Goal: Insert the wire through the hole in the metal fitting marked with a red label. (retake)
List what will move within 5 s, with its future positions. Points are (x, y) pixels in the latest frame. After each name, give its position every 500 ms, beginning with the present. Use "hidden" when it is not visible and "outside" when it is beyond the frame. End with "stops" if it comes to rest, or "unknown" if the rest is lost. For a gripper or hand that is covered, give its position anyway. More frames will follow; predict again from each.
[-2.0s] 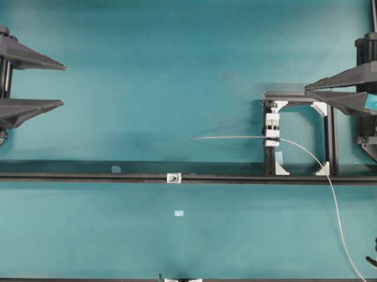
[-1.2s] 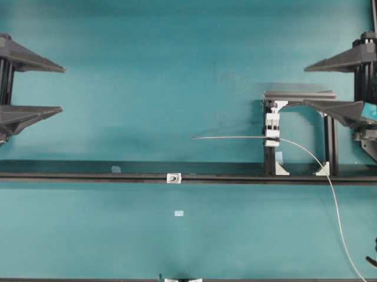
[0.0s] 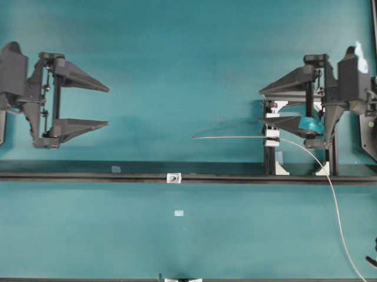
thin white wire: (315, 157) (315, 157) (315, 157) (315, 157) (315, 157) (315, 157) (315, 157) (313, 157) (311, 156) (305, 156) (294, 157)
robot's left gripper: (98, 106) (113, 111) (114, 111) (120, 117) (128, 119) (128, 119) (128, 119) (128, 119) (128, 118) (129, 114) (128, 113)
robot's right gripper: (274, 106) (255, 116) (237, 122) (230, 126) (224, 128) (222, 125) (221, 125) (221, 125) (223, 121) (231, 109) (233, 109)

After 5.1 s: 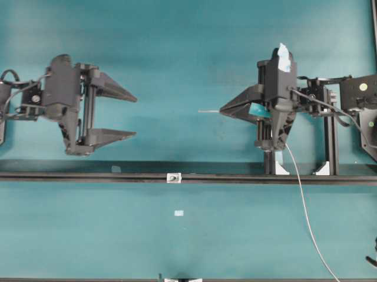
thin white wire: (292, 157) (295, 171) (295, 185) (293, 190) (291, 192) (289, 193) (287, 194) (286, 194) (283, 195) (277, 196) (270, 197)
robot's left gripper: (126, 116) (117, 137) (131, 165) (143, 172) (146, 173) (149, 174) (149, 174) (151, 174) (152, 175) (154, 175) (155, 176)
robot's right gripper: (233, 111) (237, 138) (234, 164) (229, 179) (225, 178) (224, 178) (223, 180) (222, 181) (219, 182) (217, 182) (209, 181)

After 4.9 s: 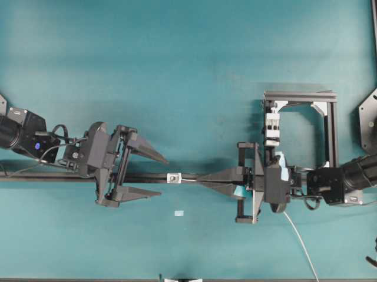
thin white wire: (271, 197) (263, 197) (259, 197) (257, 197) (257, 197) (257, 197) (257, 197) (255, 197) (253, 198) (248, 198) (236, 199)
robot's left gripper: (155, 176) (155, 176) (155, 176) (156, 176) (157, 177) (159, 180) (159, 180) (160, 177) (158, 175) (154, 174) (136, 169)
robot's right gripper: (210, 181) (201, 181) (196, 180) (195, 180) (195, 180) (195, 180) (195, 180) (195, 178) stops

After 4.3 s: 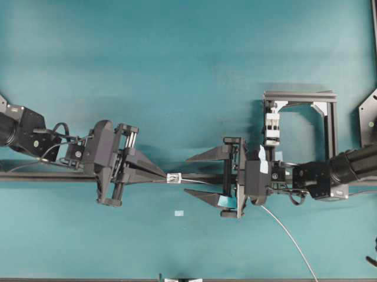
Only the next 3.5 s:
thin white wire: (252, 198) (240, 199) (229, 200) (220, 200) (216, 197) (214, 196) (212, 195) (211, 195)
robot's left gripper: (157, 174) (143, 171) (120, 166) (104, 165) (91, 162) (90, 162) (91, 163) (95, 152)

